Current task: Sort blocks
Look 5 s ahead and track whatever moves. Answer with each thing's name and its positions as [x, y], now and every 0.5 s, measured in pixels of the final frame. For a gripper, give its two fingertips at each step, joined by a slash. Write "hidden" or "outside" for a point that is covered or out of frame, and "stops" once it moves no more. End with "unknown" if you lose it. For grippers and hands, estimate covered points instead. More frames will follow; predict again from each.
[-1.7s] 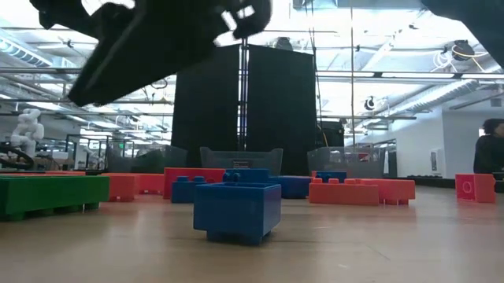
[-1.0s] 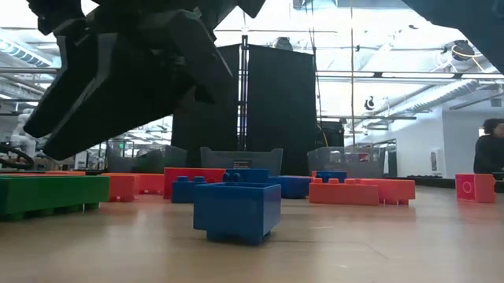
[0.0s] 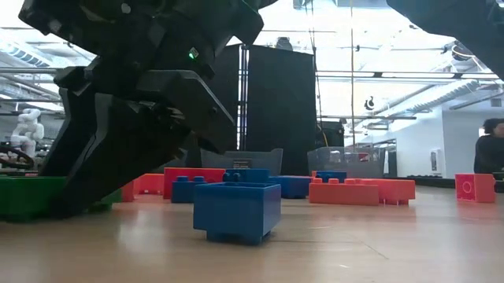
long green brick: [59, 198] [85, 195] [103, 168] [110, 110] [126, 100] [135, 88] [145, 72] [154, 78] [160, 107] [163, 135] [156, 157]
robot's right gripper: [78, 226]/[63, 204] [96, 226]/[89, 215] [106, 181]/[103, 175] [114, 122]/[113, 121] [127, 111]/[129, 111] [134, 95]/[139, 96] [142, 69]/[149, 72] [153, 83]/[160, 88] [154, 118]/[161, 123] [162, 129]/[170, 134] [160, 128]/[171, 135]

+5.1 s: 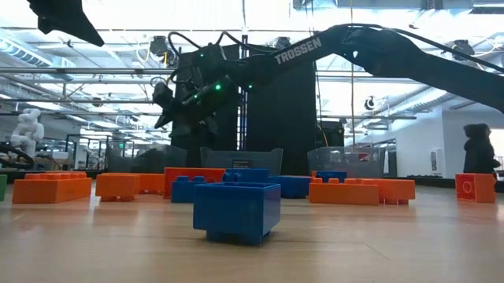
long green brick: [0, 189] [0, 189] [0, 189] [0, 189] [0, 189] [4, 188] [65, 186] [49, 188] [36, 190] stops
orange brick: [52, 189] [52, 189] [52, 189] [52, 189] [52, 189] [52, 189] hidden hidden [71, 187] stops
small orange brick: [117, 187] [117, 187] [117, 187] [117, 187] [117, 187] [118, 187] [131, 187] [137, 186] [143, 186] stops
robot's right gripper: [160, 127]/[172, 136] [124, 72]/[130, 83] [37, 94]/[44, 100] [45, 123]/[39, 118] [5, 142]/outside outside [109, 210]/[87, 177] [123, 196]/[92, 166] [20, 137]/[8, 100] [29, 156]/[20, 134] [17, 192]/[10, 165]

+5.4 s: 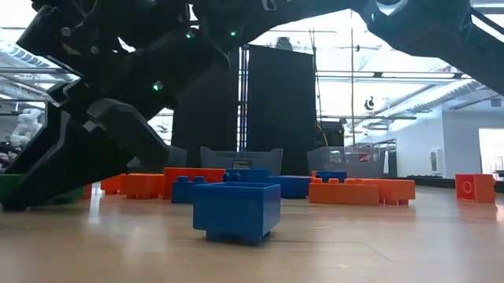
long green brick: [36, 190] [34, 183] [42, 134] [85, 54] [114, 55] [148, 56] [170, 72] [174, 103] [173, 112] [161, 121] [156, 123]
robot's right gripper: [33, 221]/[29, 197] [40, 219]/[39, 208] [59, 143]/[63, 140] [85, 53]/[91, 59] [107, 57]/[113, 63] [142, 56]/[149, 61] [168, 76]/[175, 81] [170, 102]/[176, 108] [168, 112]/[174, 118] [153, 120]/[160, 127] [151, 129]/[158, 135]

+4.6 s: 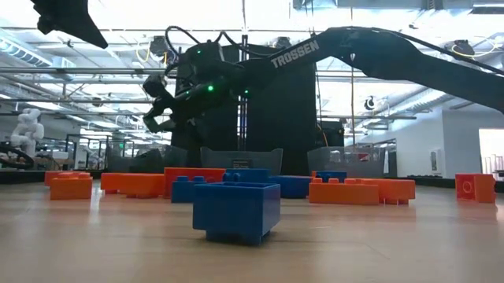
long green brick: [158, 123] [155, 123] [152, 123] [148, 136] [143, 161] stops
robot's left gripper: [107, 48]/[107, 48] [107, 48]/[107, 48] [107, 48]/[107, 48] [107, 48]/[107, 48] [106, 49]/[106, 49] [105, 50]/[105, 50] [105, 50]/[105, 50] [98, 59]/[98, 59] [91, 69]/[91, 69] stops
robot's right gripper: [152, 122]/[159, 129] [150, 127]/[158, 134] [144, 124]/[154, 131] [141, 115]/[154, 122] [165, 78]/[180, 80] [181, 52]/[186, 69] outside outside outside outside outside

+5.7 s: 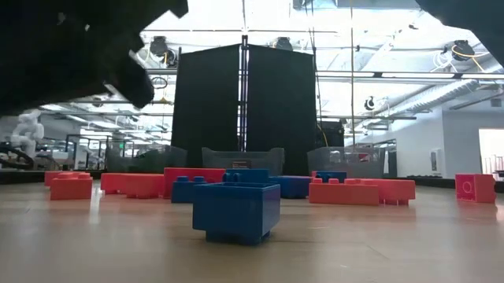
small green brick: hidden [41, 33] [101, 42] [143, 63] [161, 96] [163, 112] [162, 118] [159, 129] [154, 147] [153, 156] [153, 156]
robot's right gripper: outside [43, 18]/[65, 36] [101, 49]/[112, 57] [143, 68]/[151, 73] [161, 99]/[168, 104] [160, 114]/[168, 119] [160, 122]/[167, 127] [158, 121]/[166, 127] [146, 110]/[163, 125] [141, 15]/[147, 43] outside/[206, 2]

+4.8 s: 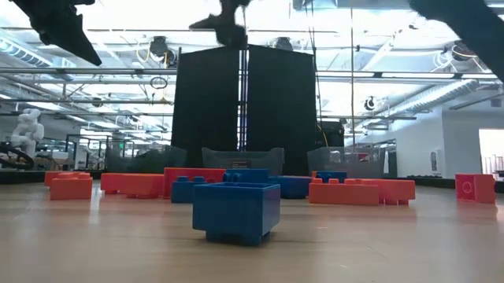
small orange brick: [143, 186] [143, 186] [143, 186] [143, 186] [143, 186] [143, 186] [143, 186] [143, 186] [162, 186] [187, 186] [202, 186]
red-orange brick: [194, 183] [194, 183] [194, 183] [194, 183] [194, 183] [194, 183] [194, 183] [194, 183] [218, 184] [248, 186] [266, 187]
long orange brick: hidden hidden hidden hidden hidden hidden hidden [6, 189] [44, 188] [91, 186] [120, 185]
robot's left gripper: [100, 65]/[100, 65] [97, 64]/[97, 64] [30, 71]/[30, 71] outside outside outside outside outside [167, 184]/[167, 184] [158, 108]/[158, 108] [51, 162]/[51, 162]
robot's right gripper: outside/[190, 35] outside outside outside outside outside outside outside [315, 19]/[326, 45] [314, 21]/[325, 47] [316, 16]/[326, 42]

